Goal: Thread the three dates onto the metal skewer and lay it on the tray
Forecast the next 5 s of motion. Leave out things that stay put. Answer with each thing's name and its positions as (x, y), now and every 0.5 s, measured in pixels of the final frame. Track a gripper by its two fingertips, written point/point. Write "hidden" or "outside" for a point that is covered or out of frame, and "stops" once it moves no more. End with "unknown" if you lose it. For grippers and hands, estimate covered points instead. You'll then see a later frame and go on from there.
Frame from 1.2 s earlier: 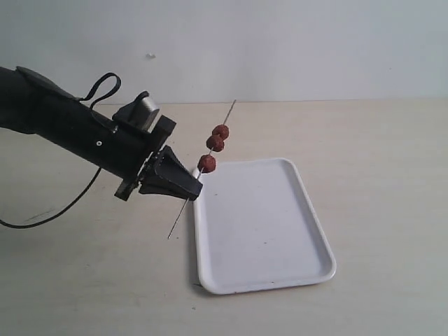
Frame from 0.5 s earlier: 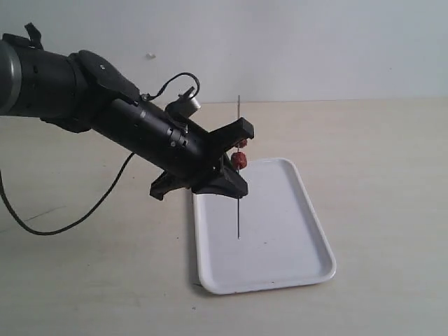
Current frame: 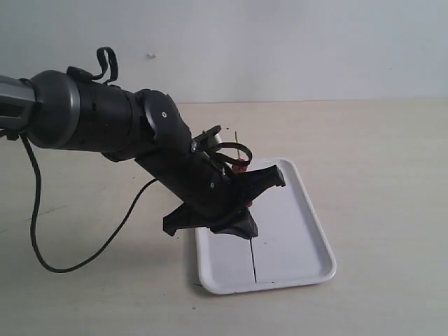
thin metal skewer: (245, 205) (242, 223) (246, 223) (251, 223) (256, 222) (252, 230) stops
red date: (239, 166) (237, 183) (239, 185) (241, 188) (244, 187) stops
red date: (242, 181) (239, 198) (242, 200) (245, 202) stops
red date: (244, 200) (242, 216) (245, 217) (249, 218) (255, 218) (251, 220) stops
robot's left gripper: (256, 234)/(258, 233) (252, 251)/(254, 250) (251, 254)/(253, 254) (237, 258)/(268, 247) (232, 259)/(275, 244) (231, 246)/(272, 227) (224, 165)/(224, 164) (65, 80)/(65, 80) outside outside outside
robot's right gripper: outside outside outside outside outside outside outside outside (409, 152)/(409, 152) (409, 152)/(409, 151) outside

